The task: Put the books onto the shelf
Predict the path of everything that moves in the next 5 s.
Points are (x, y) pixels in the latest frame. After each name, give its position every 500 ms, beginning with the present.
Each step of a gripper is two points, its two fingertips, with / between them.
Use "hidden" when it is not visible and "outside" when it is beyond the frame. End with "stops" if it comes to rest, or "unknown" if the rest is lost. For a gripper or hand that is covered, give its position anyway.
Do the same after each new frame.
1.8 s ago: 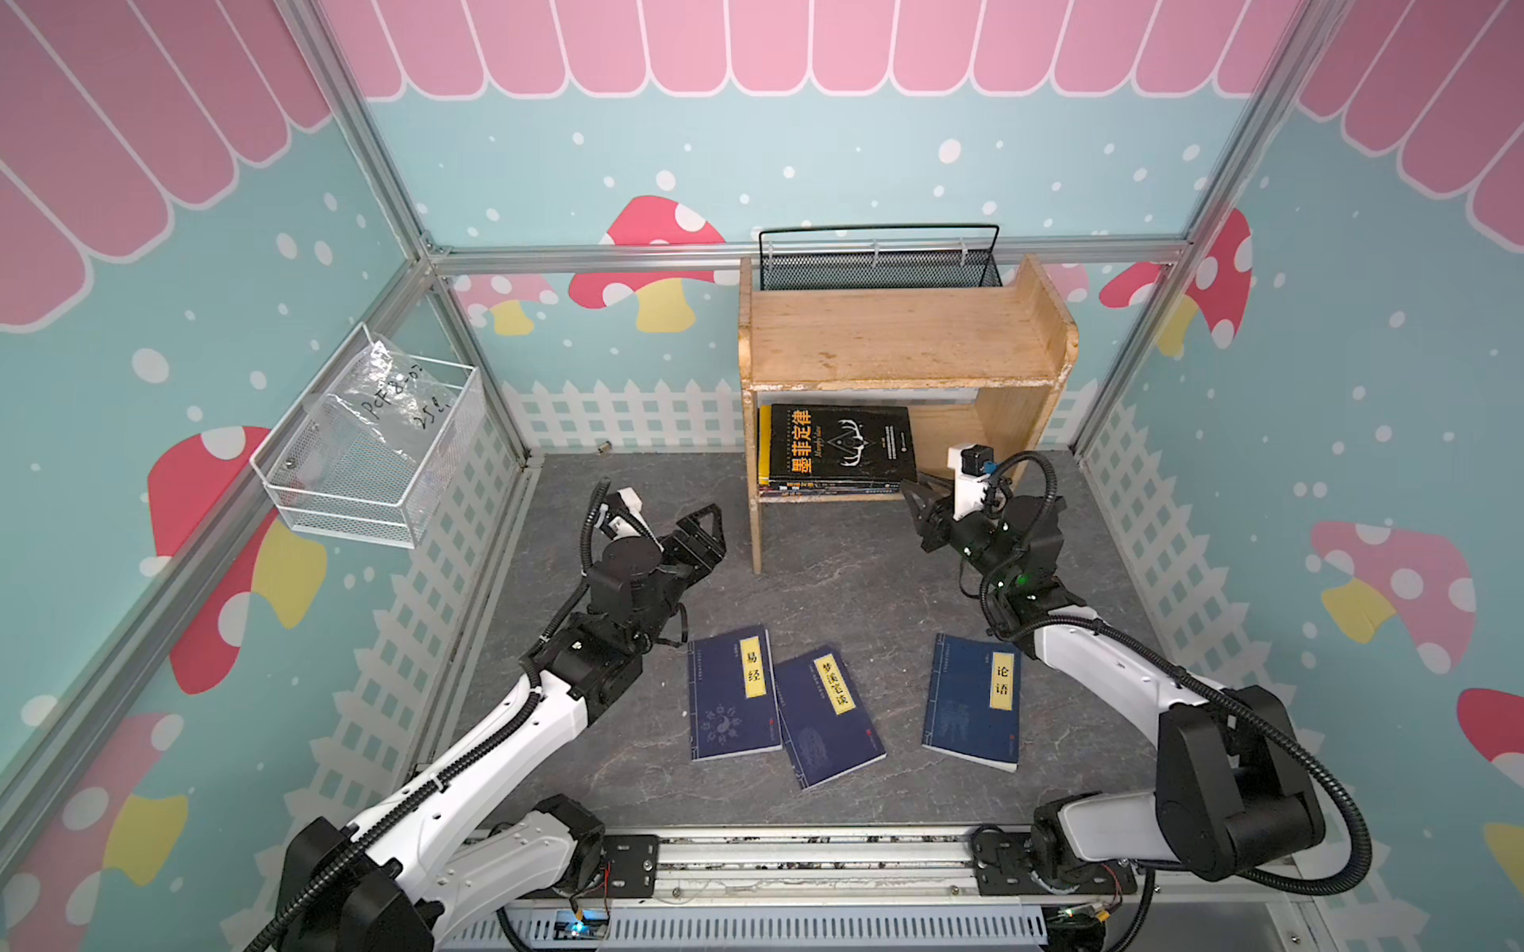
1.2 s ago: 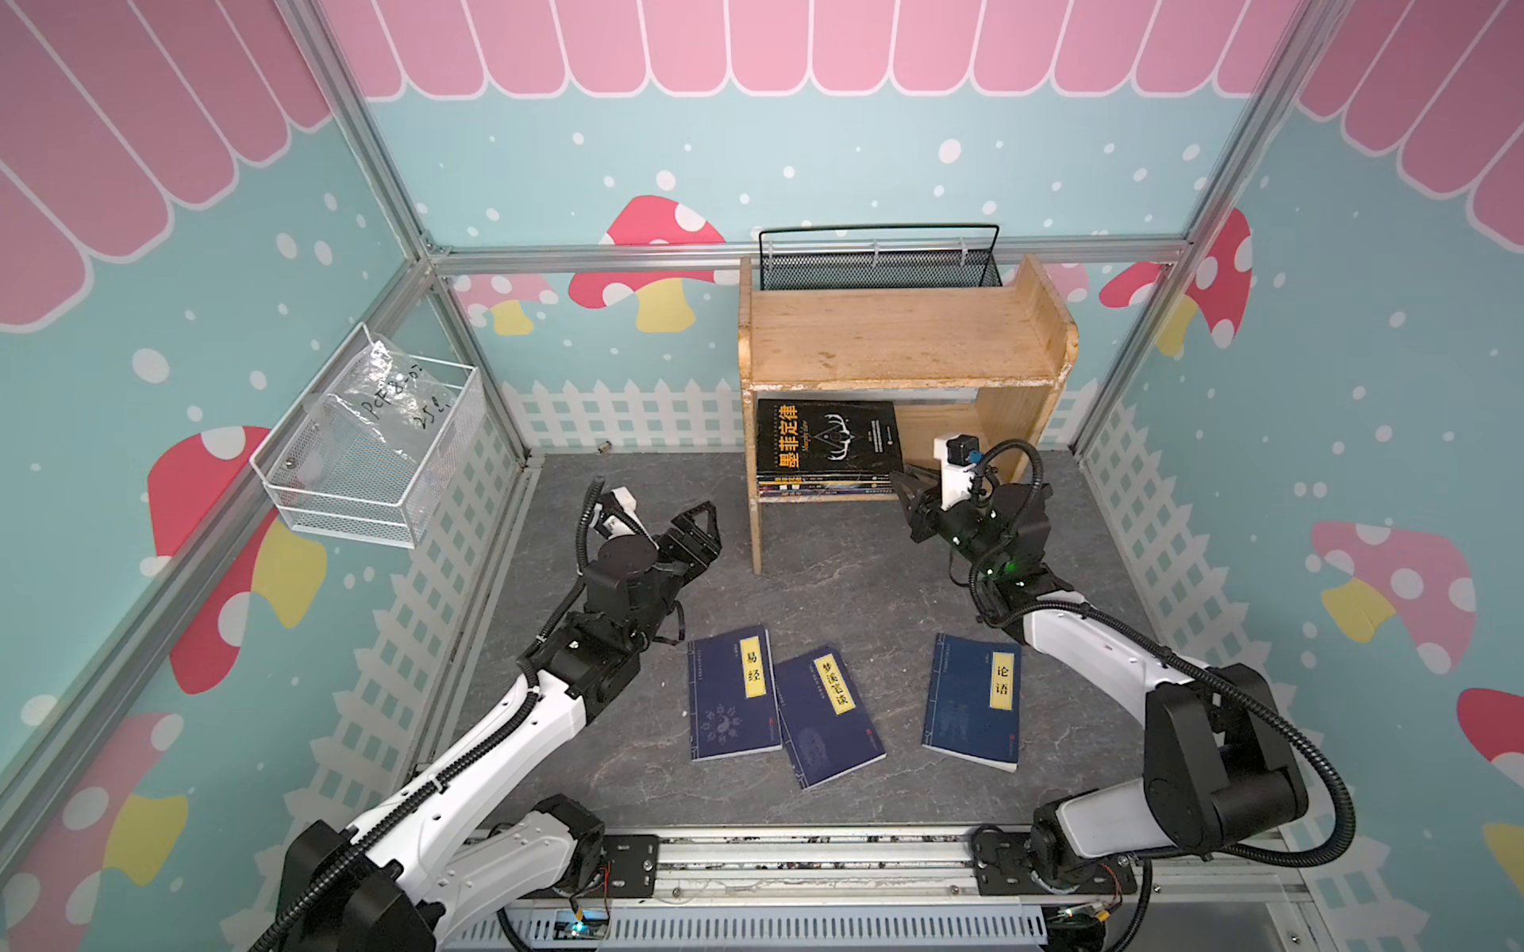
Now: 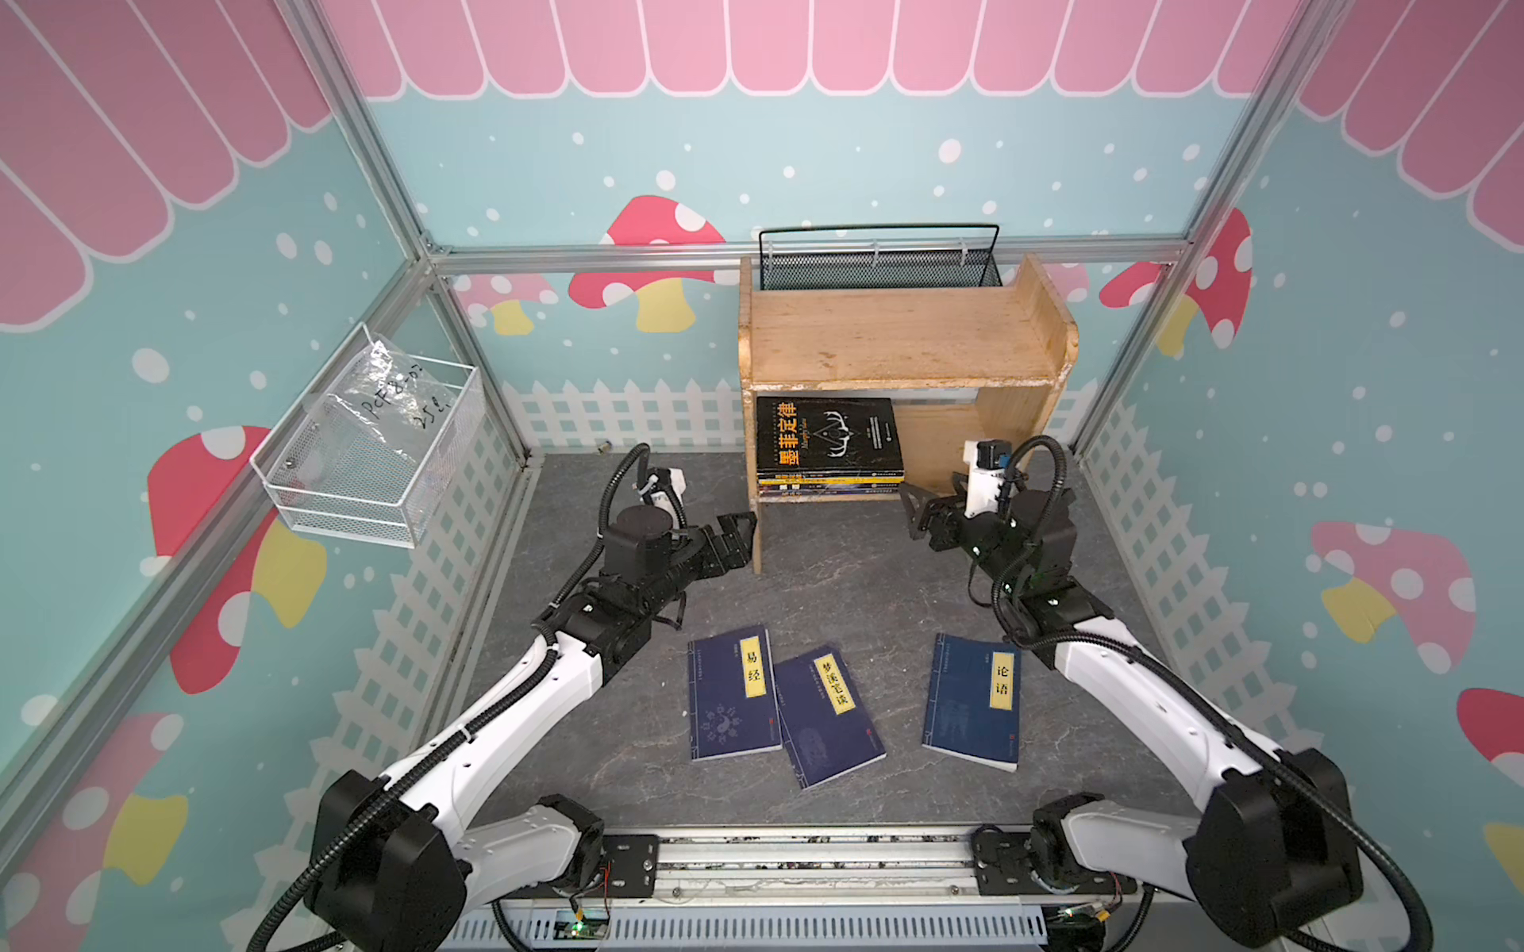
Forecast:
blue book with yellow label: (972, 700) (972, 700) (972, 700) (957, 702) (942, 704) (932, 699) (938, 686) (947, 657) (942, 629) (935, 625) (931, 635)
robot's left gripper: (701, 528)/(753, 517) (796, 618)/(843, 617) (902, 655)/(947, 660) (916, 668)/(959, 672) (921, 668)/(962, 667) (916, 657)/(955, 653) (908, 652)/(945, 644) (893, 625)/(928, 620) (910, 634)/(934, 627) stops
robot's right gripper: (902, 483)/(947, 479) (953, 615)/(997, 633) (994, 657)/(1036, 683) (981, 660)/(1005, 673) (971, 678)/(985, 685) (954, 674)/(962, 678) (952, 678)/(952, 678) (964, 617)/(964, 617) (953, 601)/(953, 601) (948, 605)/(948, 605) (954, 622)/(954, 622)

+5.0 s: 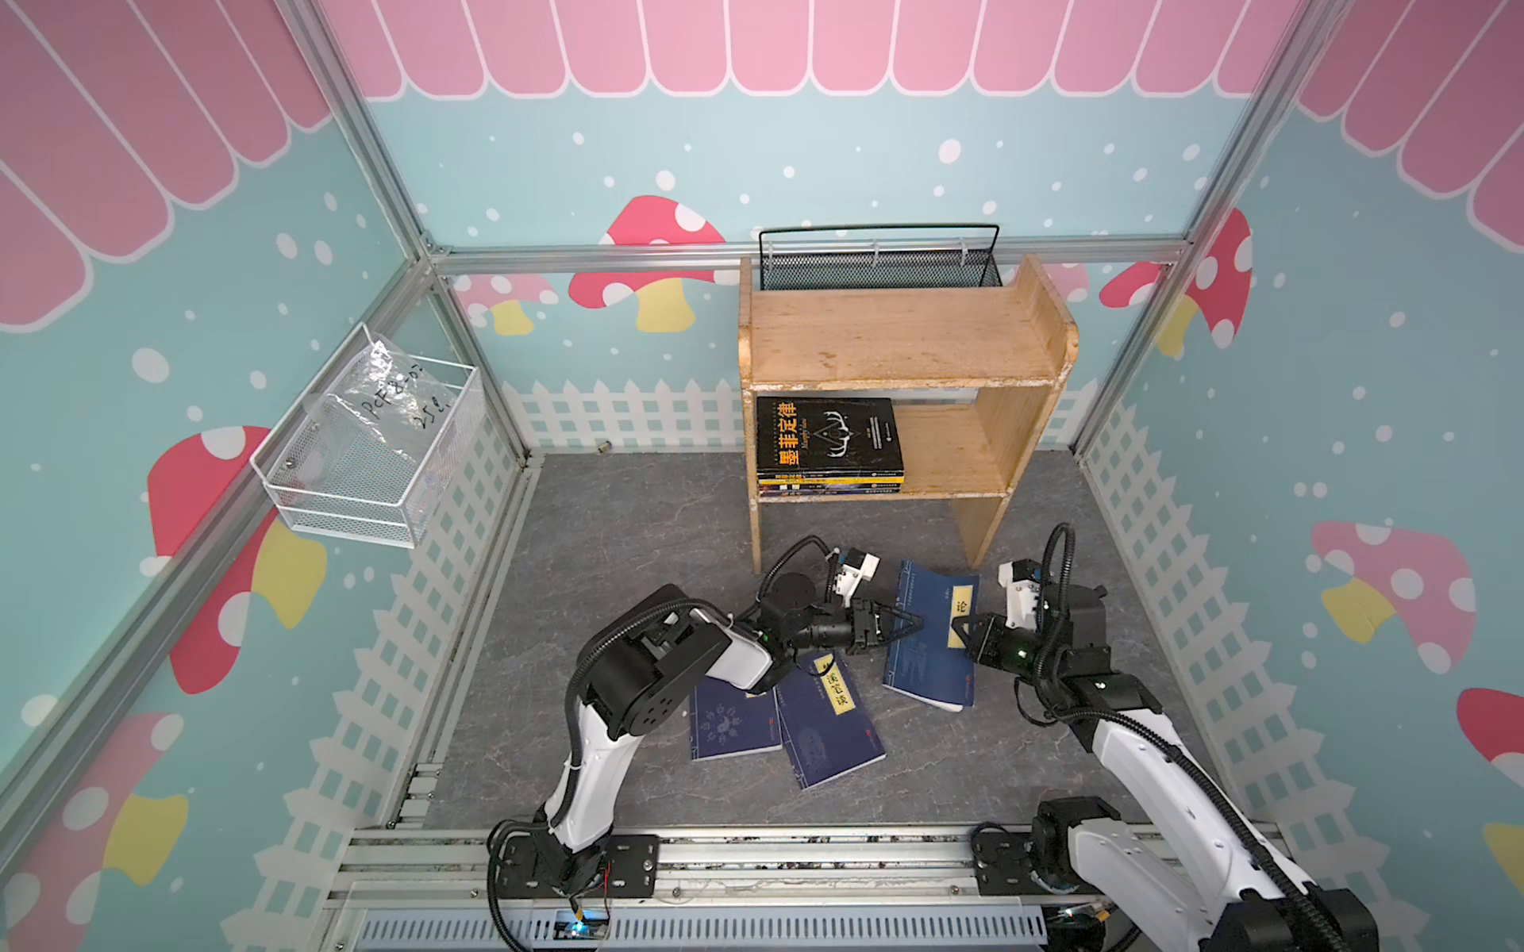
blue book with yellow label: (931, 635) (926, 635) (898, 616) (822, 464) (790, 371) (799, 354) (798, 355) (836, 368) (852, 399) (850, 419) (838, 376)
robot's left gripper: (920, 629)/(924, 625) (910, 629)/(912, 628) (876, 612)/(879, 613) (799, 474)/(802, 475) (757, 381)/(761, 381) (777, 376)/(779, 376) (780, 382)/(784, 382) (703, 382)/(738, 381) (728, 425)/(756, 432) (751, 429)/(756, 433) (743, 398)/(744, 399)
robot's right gripper: (954, 622)/(954, 622) (948, 619)/(959, 624) (949, 572)/(979, 586) (962, 491)/(978, 489) (875, 477)/(868, 453) (828, 454)/(812, 433) (811, 437)/(809, 436) (853, 433)/(851, 432) (886, 474)/(885, 472) (879, 487)/(878, 485) (894, 443)/(899, 432)

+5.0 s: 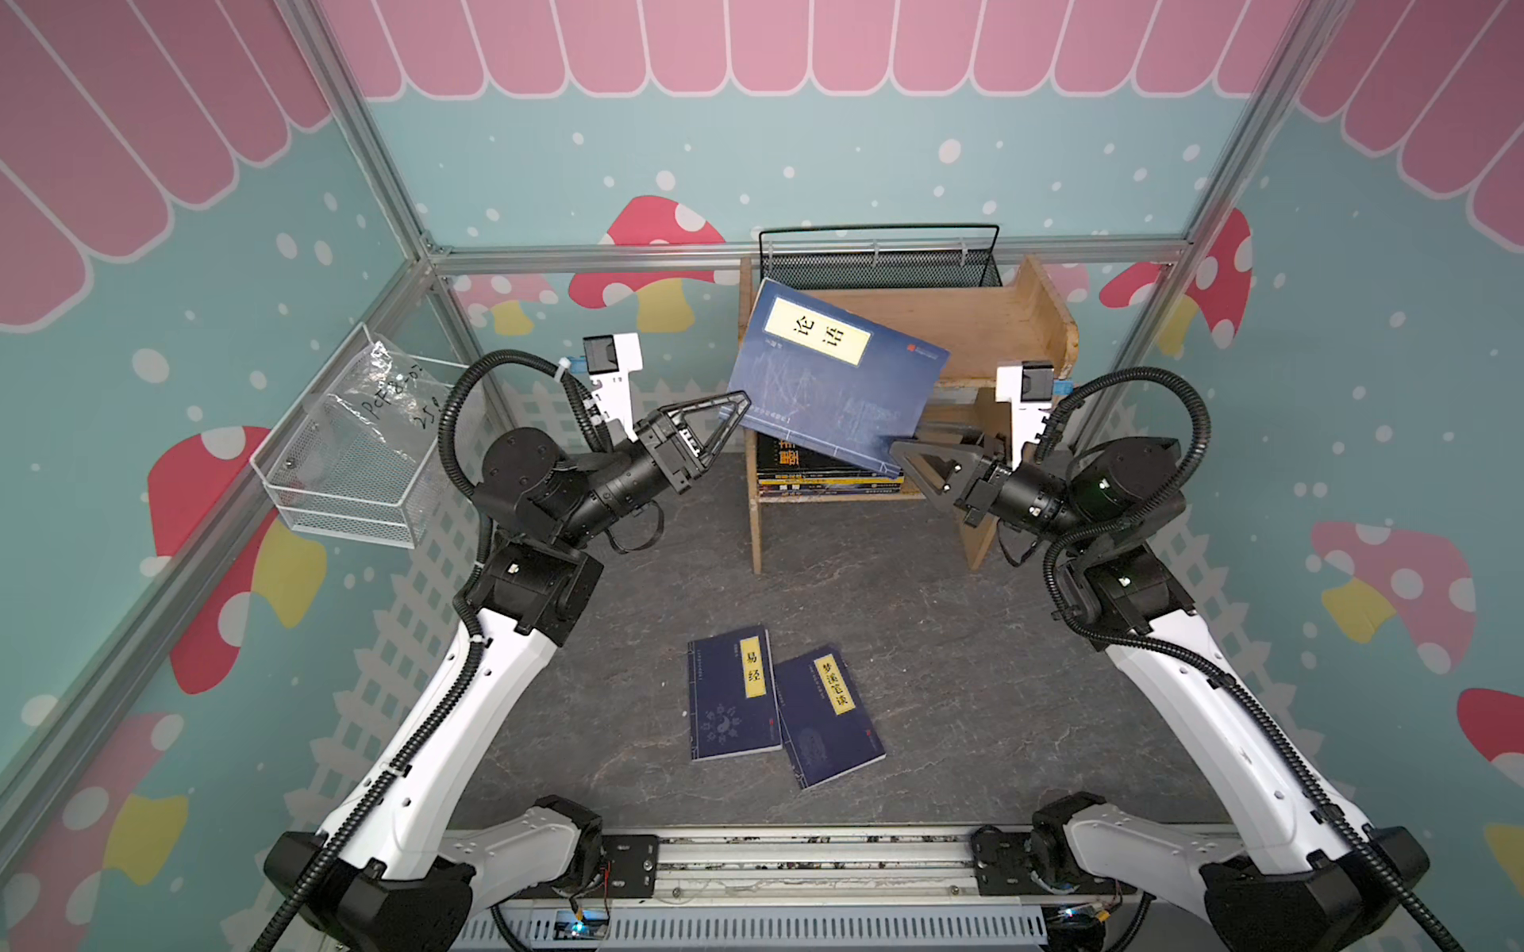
blue book with yellow label: (838, 376) (822, 281) (828, 305) (834, 321) (829, 338) stops
robot's left gripper: (743, 398)/(744, 399) (754, 315)/(755, 314) (774, 334)/(775, 332) (774, 338)/(780, 327) (729, 375)/(744, 357) (725, 385)/(760, 388) (744, 389)/(776, 395) (746, 384)/(780, 392) (747, 375)/(774, 382) (745, 374)/(772, 382) (720, 375)/(751, 382)
robot's right gripper: (893, 443)/(899, 432) (945, 382)/(979, 374) (899, 367)/(937, 357) (888, 361)/(924, 353) (884, 360)/(918, 351) (873, 371)/(912, 351) (866, 327)/(913, 302) (850, 358)/(889, 340) (841, 364)/(874, 345) (853, 381)/(895, 357) (864, 384)/(907, 359)

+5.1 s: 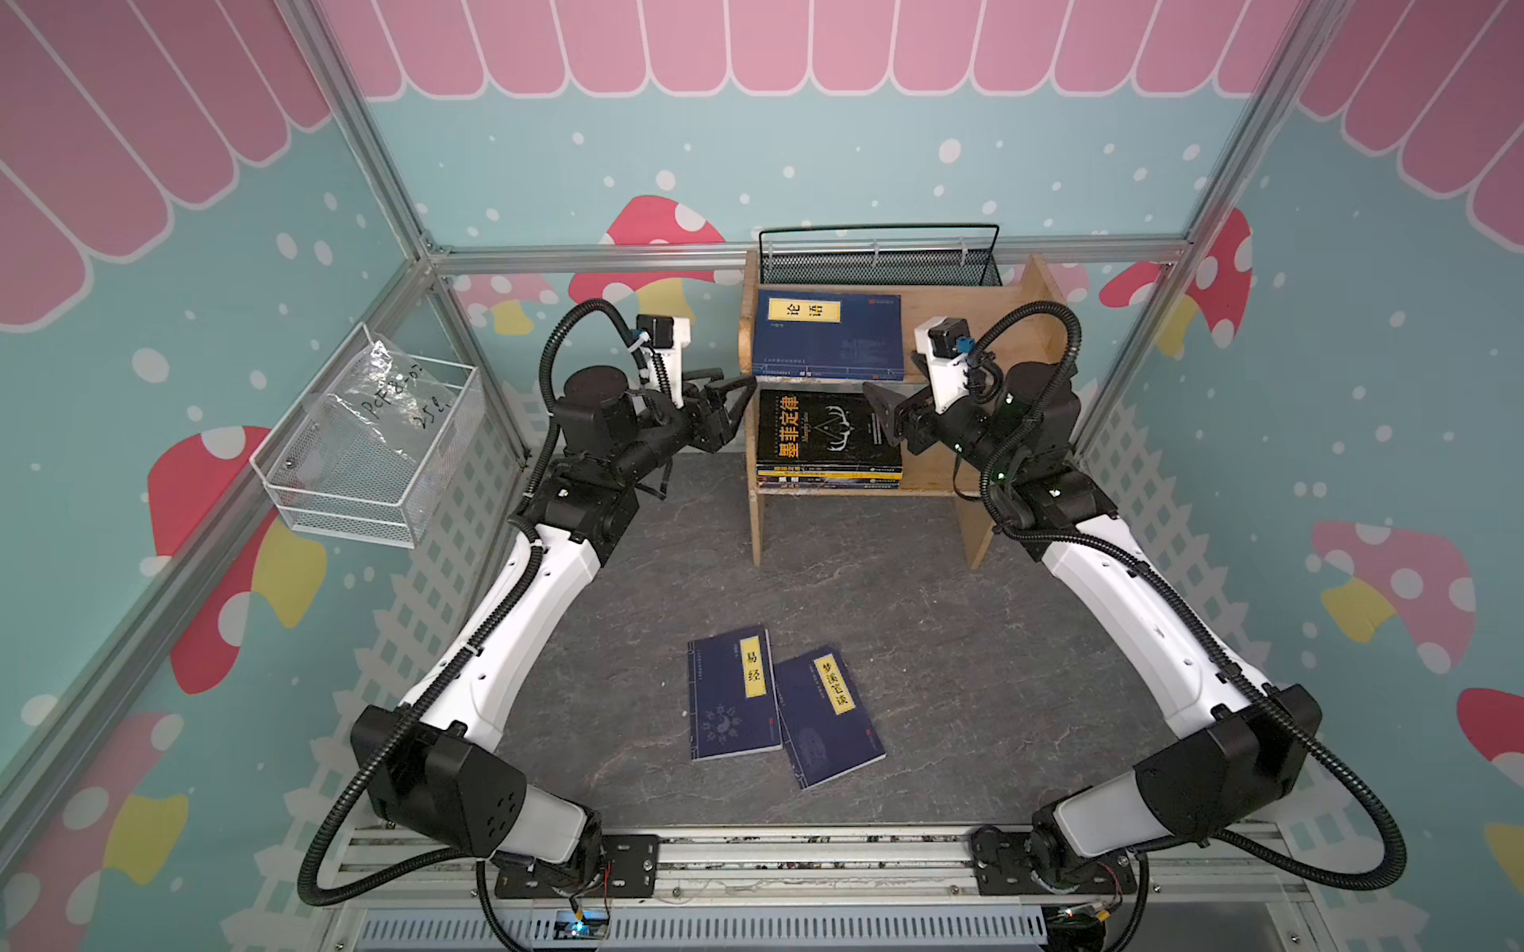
purple book with flower emblem: (734, 693) (734, 693) (734, 693) (734, 693) (734, 693) (734, 693) (734, 693) (731, 693) (729, 691) (733, 649) (767, 600)
robot's left gripper: (722, 373)/(752, 381) (736, 375)/(760, 381) (740, 366)/(757, 370) (736, 368)/(756, 373) (682, 456)/(727, 457) (663, 634)/(705, 613) (662, 686)/(704, 662) (678, 680)/(716, 656) (685, 670)/(721, 646) (669, 652)/(706, 627) (709, 600)/(738, 597)
robot's right gripper: (865, 382)/(909, 358) (868, 371)/(905, 351) (864, 368)/(895, 352) (860, 367)/(900, 347) (897, 434)/(940, 416) (824, 609)/(853, 604) (757, 638)/(783, 634) (742, 647)/(767, 644) (745, 646)/(750, 645) (740, 607)/(743, 607) (802, 536)/(804, 535)

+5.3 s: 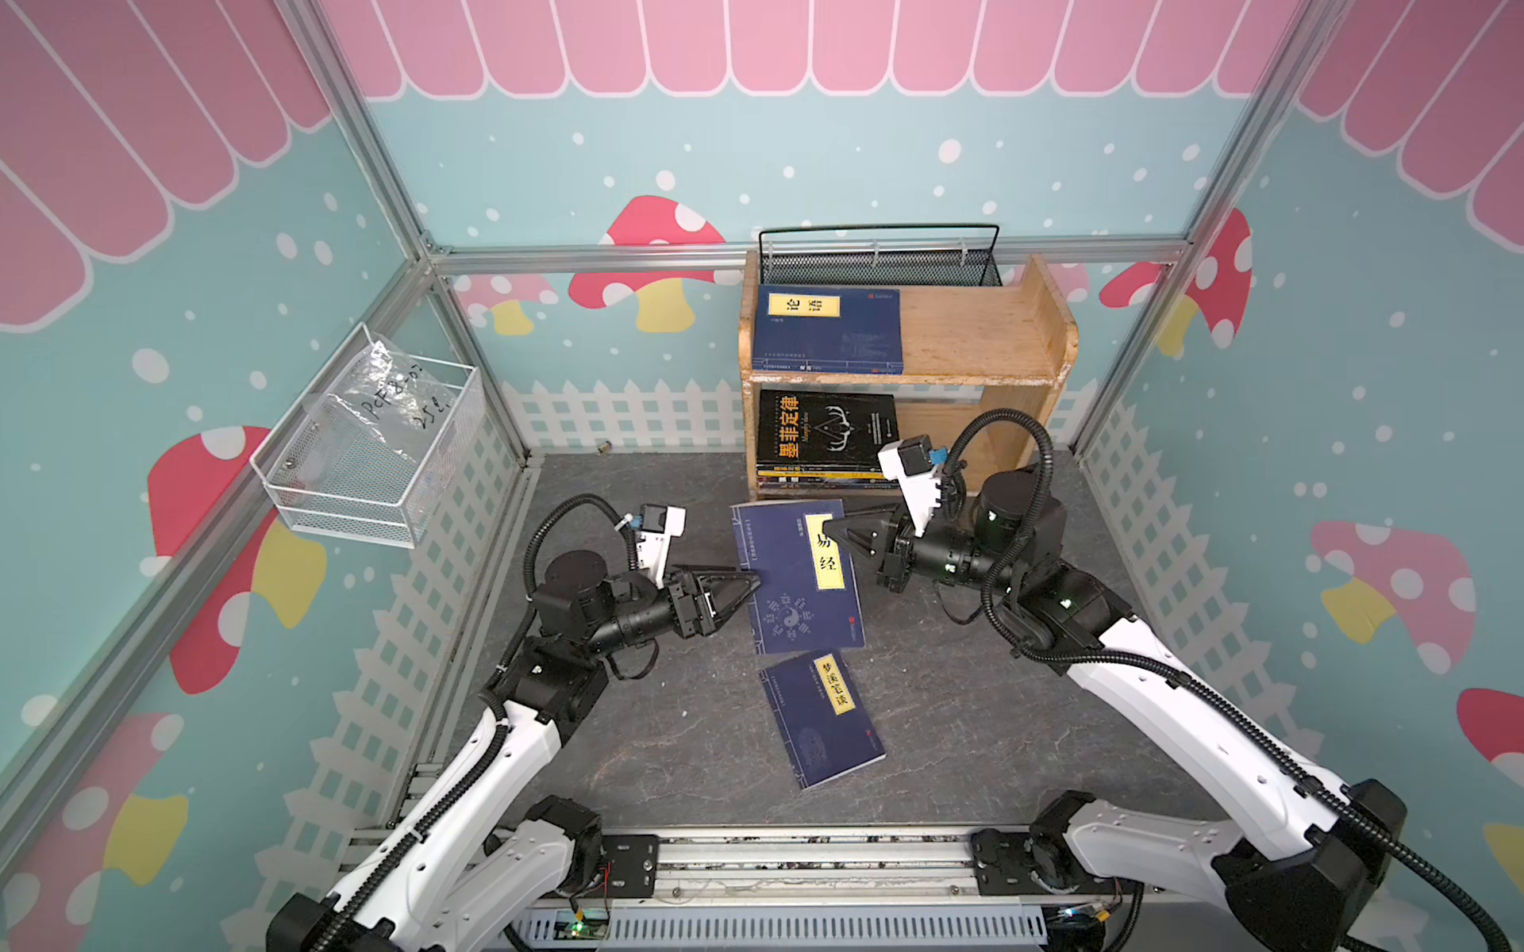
purple book with flower emblem: (798, 576) (798, 583) (776, 512) (769, 388) (774, 333) (785, 333) (798, 347) (838, 347) (853, 353) (839, 342) (824, 268)
robot's left gripper: (737, 572)/(759, 580) (769, 562)/(773, 566) (751, 504)/(753, 504) (728, 359)/(729, 358) (749, 344)/(749, 342) (753, 343)/(754, 341) (769, 354)/(770, 353) (777, 353)/(796, 345) (756, 359)/(771, 357) (762, 350)/(763, 350) (758, 277)/(758, 276)
robot's right gripper: (825, 525)/(827, 524) (820, 523)/(821, 521) (840, 489)/(863, 473) (881, 485)/(907, 473) (841, 445)/(850, 445) (849, 426)/(839, 425) (848, 419)/(839, 418) (852, 416)/(851, 417) (888, 416)/(888, 416) (879, 408)/(878, 408) (914, 353)/(929, 349)

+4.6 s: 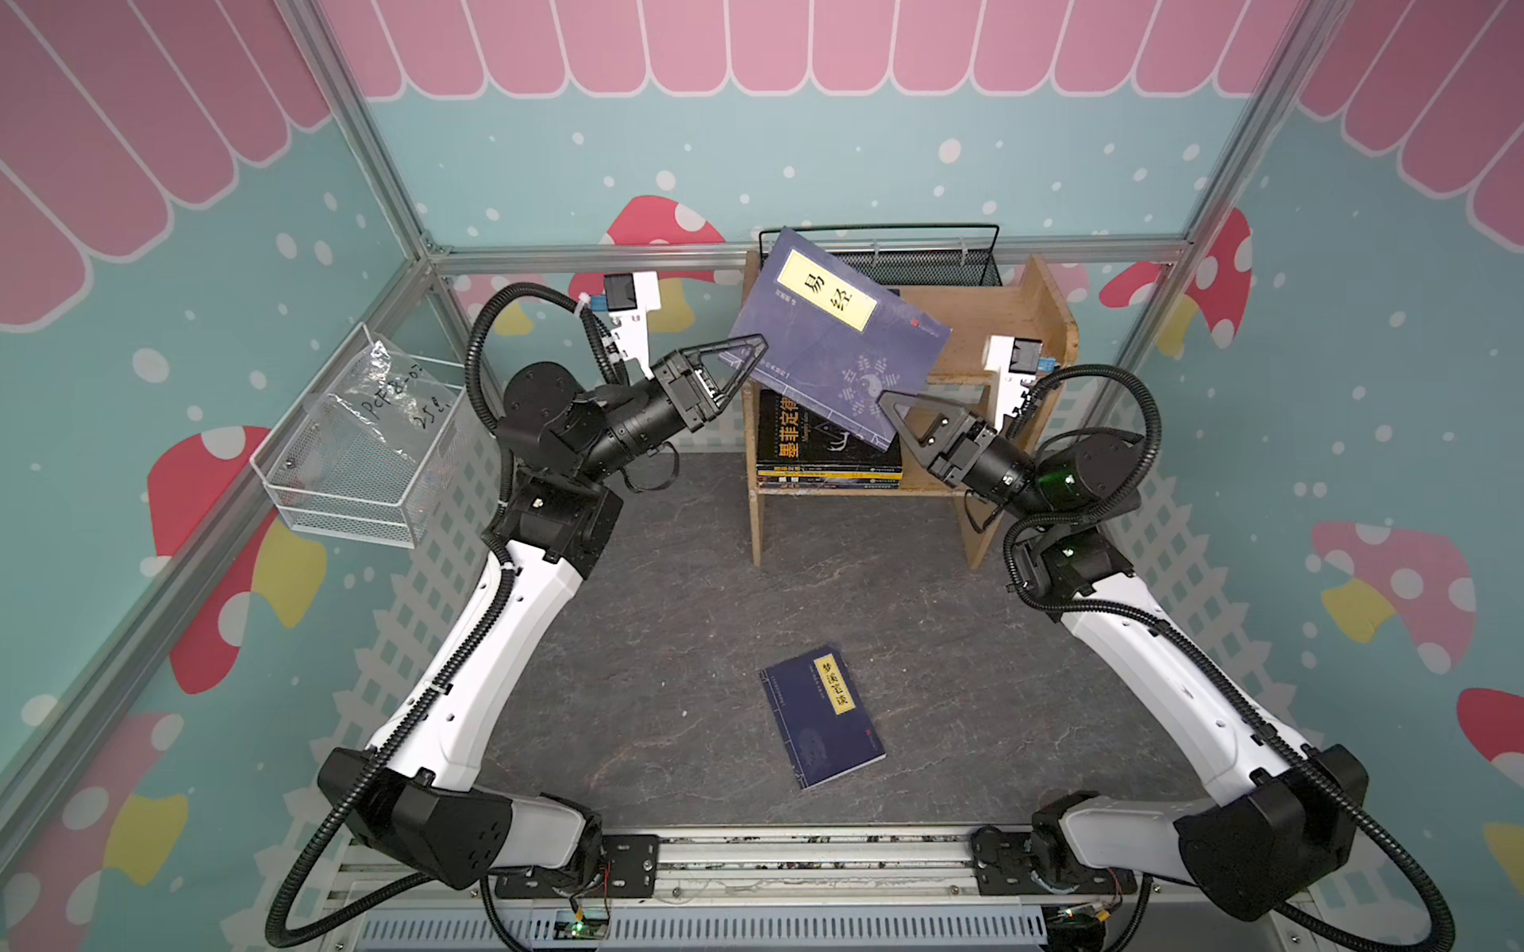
purple book with flower emblem: (836, 338) (822, 250) (825, 264) (833, 295) (832, 299) (842, 308) (837, 311) (833, 310) (834, 314) (833, 320) (829, 326)
robot's left gripper: (760, 343)/(760, 343) (760, 274)/(760, 272) (772, 278)/(772, 276) (785, 303)/(786, 301) (777, 309)/(778, 307) (797, 322)/(798, 320) (787, 324)/(788, 322) (782, 319)/(784, 317) (785, 322)/(787, 318) (773, 321)/(788, 290) (680, 339)/(697, 305)
robot's right gripper: (884, 396)/(883, 395) (920, 345)/(942, 341) (902, 323)/(934, 323) (905, 321)/(937, 325) (896, 318)/(923, 321) (895, 316)/(920, 319) (886, 312)/(916, 316) (885, 317)/(918, 320) (886, 321)/(912, 324) stops

